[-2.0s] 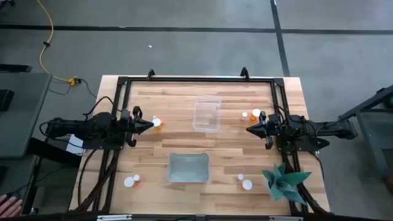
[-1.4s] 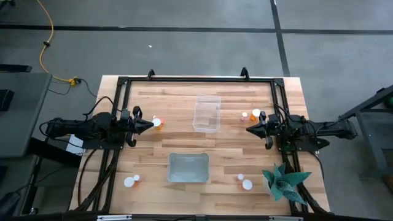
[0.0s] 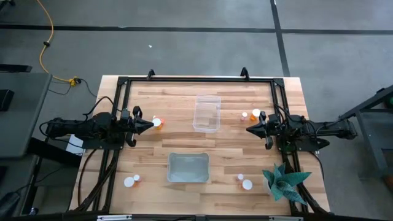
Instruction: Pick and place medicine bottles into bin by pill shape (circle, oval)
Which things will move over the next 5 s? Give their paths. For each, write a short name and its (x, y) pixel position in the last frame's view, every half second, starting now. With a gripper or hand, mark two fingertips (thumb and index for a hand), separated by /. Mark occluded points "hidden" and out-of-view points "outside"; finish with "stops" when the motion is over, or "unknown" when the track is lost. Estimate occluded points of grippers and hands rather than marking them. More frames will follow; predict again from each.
human hand: outside outside outside outside (1, 202)/(7, 200) (2, 197)/(9, 196) (3, 192)/(10, 194) (3, 192)/(10, 195) (3, 193)/(9, 196) (2, 194)/(7, 197) (1, 197)/(4, 196)

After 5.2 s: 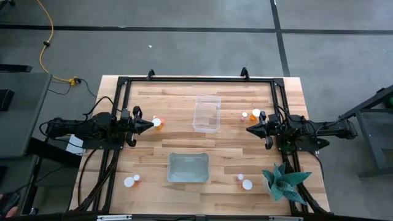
orange pill bottle with white cap: (255, 115) (255, 115) (255, 115) (255, 115) (255, 115) (255, 115) (255, 115) (255, 115) (255, 115) (255, 115) (253, 107)
robot's right gripper: (246, 130)/(246, 130) (246, 130)/(246, 130) (246, 130)/(246, 130) (246, 130)/(246, 130) (246, 126)/(246, 126) (265, 93)/(265, 93) (254, 103)/(263, 103) (253, 108)/(264, 108) (252, 113)/(262, 114) (252, 114)/(261, 115) (254, 111)/(262, 111)

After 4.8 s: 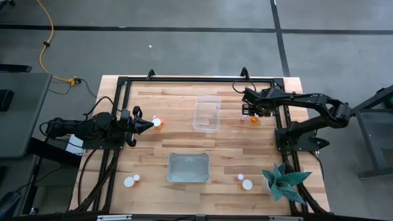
orange pill bottle with white cap: (255, 115) (250, 95) hidden hidden hidden (214, 107) stops
robot's left gripper: (154, 125)/(154, 125) (154, 125)/(154, 125) (154, 125)/(154, 125) (154, 125)/(154, 125) (154, 125)/(154, 125) (154, 125)/(154, 125) (154, 125)/(154, 125) (152, 121)/(152, 121) (155, 113)/(154, 116) (152, 112)/(157, 121) (153, 115)/(160, 122)
robot's right gripper: (253, 114)/(260, 115) (243, 94)/(250, 93) (212, 100)/(218, 97) (208, 109)/(215, 106) (210, 106)/(217, 103) (208, 104)/(217, 100) (216, 107)/(223, 99) (223, 123)/(226, 115) stops

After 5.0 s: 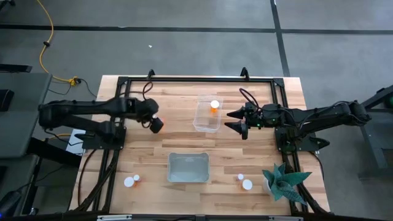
orange pill bottle with white cap: (158, 124) hidden (155, 125) (154, 126) hidden hidden hidden hidden (183, 120) (189, 127) (191, 126)
robot's left gripper: (153, 115)/(160, 122) (152, 118)/(160, 125) (152, 118)/(160, 125) (154, 120)/(150, 131) (163, 120)/(155, 128) (161, 123)/(154, 131) (161, 123)/(157, 128) (166, 120)/(164, 127) (185, 119)/(185, 126) (191, 125)/(192, 133) (193, 125)/(193, 132)
robot's right gripper: (224, 123)/(226, 115) (224, 124)/(226, 115) (224, 124)/(226, 115) (224, 124)/(227, 115) (224, 124)/(227, 115) (224, 124)/(227, 116) (224, 124)/(227, 116) (223, 122)/(225, 114) (206, 127)/(208, 117) (193, 132)/(195, 120) (191, 133)/(192, 122)

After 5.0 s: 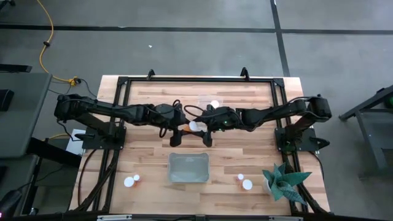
orange pill bottle with white cap: (191, 126) (191, 125) (192, 122) (193, 118) (193, 118) (195, 120) stops
robot's left gripper: (193, 125)/(193, 132) (193, 124)/(193, 132) (187, 119)/(187, 127) (189, 115)/(190, 123) (194, 118)/(195, 125) (196, 118)/(197, 126) stops
robot's right gripper: (191, 133)/(192, 122) (191, 130)/(192, 123) (199, 121)/(200, 113) (197, 122)/(197, 114) (197, 124)/(198, 116) (196, 124)/(197, 117) (196, 127)/(197, 121) (197, 129)/(198, 122) stops

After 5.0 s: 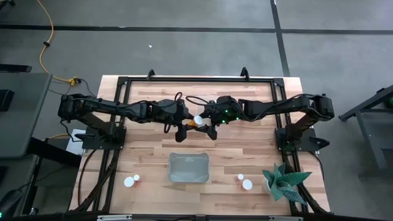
orange pill bottle with white cap: (196, 121) (197, 118) (198, 117) (198, 116) stops
robot's left gripper: (197, 119)/(198, 127) (199, 117)/(200, 125) (199, 117)/(199, 125) (198, 116)/(199, 124) (199, 112)/(200, 120) stops
robot's right gripper: (195, 131)/(196, 120) (199, 123)/(200, 112) (200, 123)/(201, 112) (207, 119)/(208, 108) (205, 111)/(206, 100) (204, 104)/(204, 103) (200, 111)/(200, 111) (200, 109)/(200, 109) (198, 111)/(198, 111) (192, 110)/(192, 110) (194, 110)/(194, 110)

